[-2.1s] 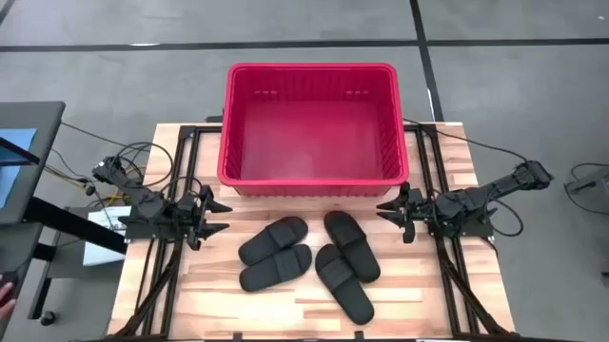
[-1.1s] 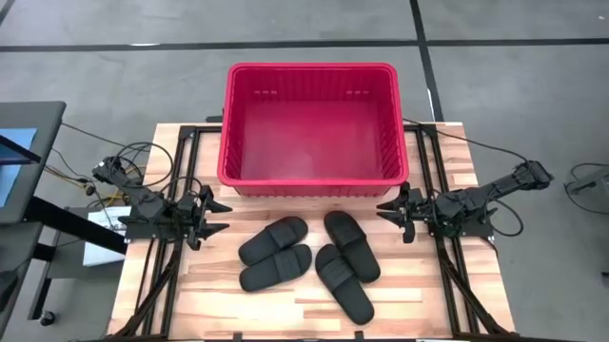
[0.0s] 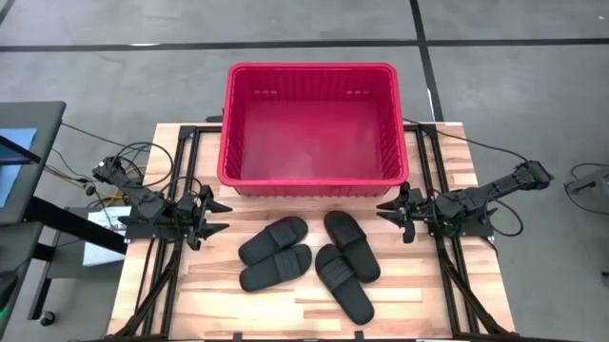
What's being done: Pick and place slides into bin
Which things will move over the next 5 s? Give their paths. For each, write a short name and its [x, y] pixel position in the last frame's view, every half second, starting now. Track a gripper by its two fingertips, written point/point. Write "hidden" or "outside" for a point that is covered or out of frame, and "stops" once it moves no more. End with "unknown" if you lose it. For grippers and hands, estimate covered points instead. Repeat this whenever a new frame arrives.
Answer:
robot's left gripper: [232, 211]/[229, 226] [231, 205]/[229, 220] [224, 193]/[218, 199] [148, 182]/[126, 194] [210, 209]/[200, 226] [227, 224]/[219, 241] [231, 228]/[222, 242] [235, 228]/[224, 239] [239, 239]/[225, 248] [245, 249]/[232, 257] [252, 257]/[238, 264]

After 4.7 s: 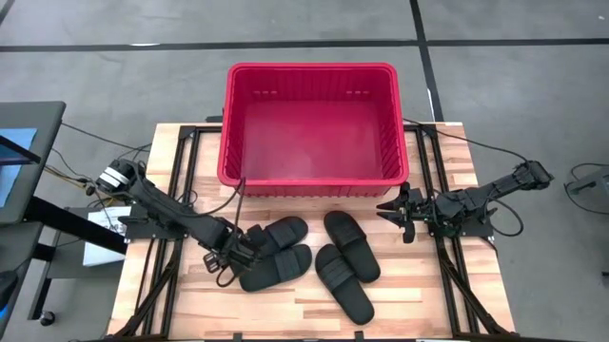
black slide sandal: [273, 239] [273, 239] [273, 239] [273, 239] [273, 239] [273, 239] [271, 238] [265, 236] [259, 236] [260, 225] [268, 174]
robot's left gripper: [251, 252]/[238, 260] [252, 257]/[238, 264] [249, 254]/[237, 262] [252, 254]/[241, 263] [248, 256]/[246, 258] [245, 257]/[245, 257] [241, 256]/[241, 256] [237, 259]/[237, 259] [226, 257]/[226, 257] [228, 260]/[228, 260] [254, 216]/[254, 216]

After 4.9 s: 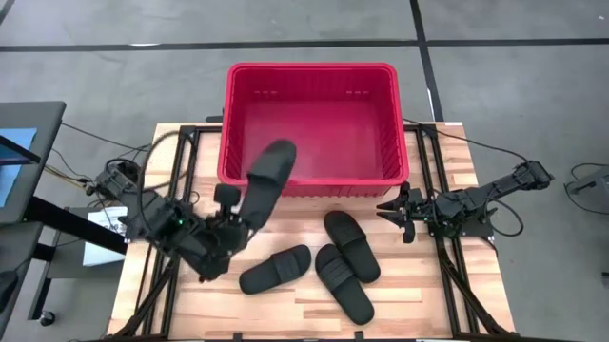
black slide sandal: [267, 184] [271, 139] [271, 109] [265, 101] [265, 107] [266, 118] [265, 120] [266, 122] [267, 122] [265, 123] [264, 130]
robot's left gripper: [250, 224]/[250, 224] [263, 170]/[263, 170] [262, 131]/[262, 131] [266, 130]/[266, 130] [262, 136]/[262, 136] [264, 145]/[264, 145] [263, 147]/[263, 147] [263, 149]/[263, 149] [265, 145]/[265, 145] [262, 146]/[262, 146] [259, 149]/[259, 153]

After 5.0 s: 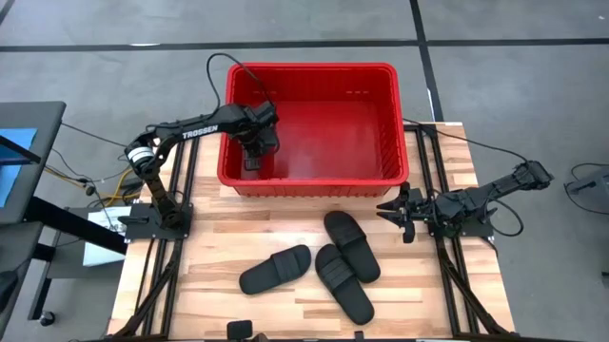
robot's left gripper: [259, 149]/[259, 153] [259, 146]/[260, 155] [260, 129]/[261, 140] [252, 96]/[254, 107] [245, 92]/[250, 103] [258, 147]/[256, 158] [255, 180]/[250, 192] [267, 190]/[264, 202] [286, 196]/[287, 206] [296, 201]/[295, 212] [316, 205]/[311, 217]

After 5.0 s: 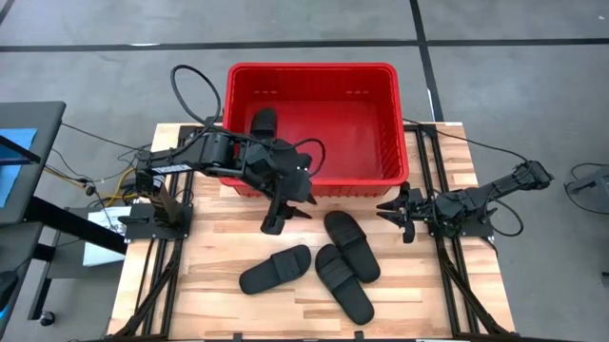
robot's left gripper: [316, 205]/[311, 217] [309, 215]/[305, 224] [290, 228]/[287, 237] [272, 235]/[270, 245] [272, 234]/[270, 243] [271, 236]/[270, 246] [263, 220]/[262, 230] [232, 207]/[231, 217] [226, 234]/[224, 243] [219, 267]/[212, 274] [225, 276]/[218, 281]

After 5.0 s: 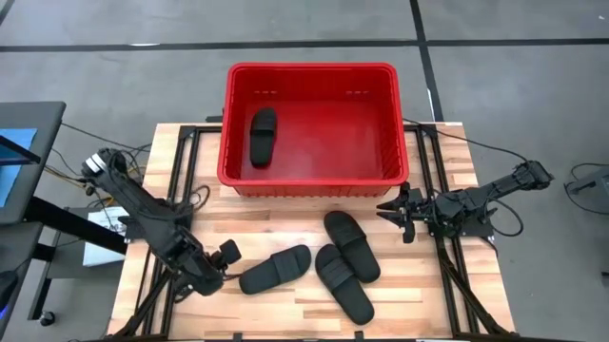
robot's left gripper: [225, 276]/[218, 281] [238, 285]/[231, 288] [247, 287]/[241, 290] [249, 285]/[242, 290] [247, 281]/[237, 287] [249, 285]/[239, 290] [248, 285]/[239, 289] [251, 284]/[242, 288] [248, 285]/[247, 286] [248, 285]/[248, 285] [253, 290]/[253, 290]

